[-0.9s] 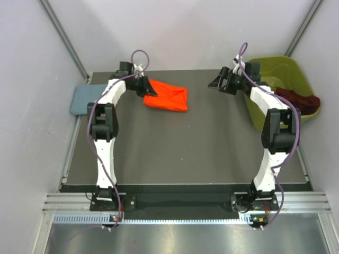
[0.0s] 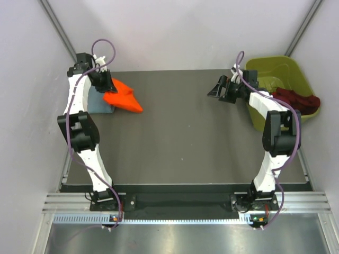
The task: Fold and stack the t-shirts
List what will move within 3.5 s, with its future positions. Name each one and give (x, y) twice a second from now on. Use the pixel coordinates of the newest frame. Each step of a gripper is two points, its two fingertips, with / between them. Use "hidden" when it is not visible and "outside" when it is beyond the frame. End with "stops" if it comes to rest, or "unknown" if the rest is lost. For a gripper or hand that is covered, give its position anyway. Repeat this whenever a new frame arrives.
orange folded t-shirt: (121, 96) (109, 88) (106, 91) (104, 94) (100, 94) (96, 94) (94, 96) (94, 96)
robot's left gripper: (116, 92)/(117, 92) (102, 83)/(104, 83) (94, 88)/(96, 89) (87, 92)/(89, 92) (84, 92)/(85, 92) (79, 92)/(82, 92) (87, 76)/(100, 76) (135, 71)/(152, 71)
robot's right gripper: (207, 95)/(218, 99) (207, 97)/(218, 101) (207, 97)/(217, 101) (206, 99)/(217, 103) (206, 99)/(218, 103) (206, 99)/(218, 103) (208, 99)/(220, 102) (228, 73)/(246, 72)

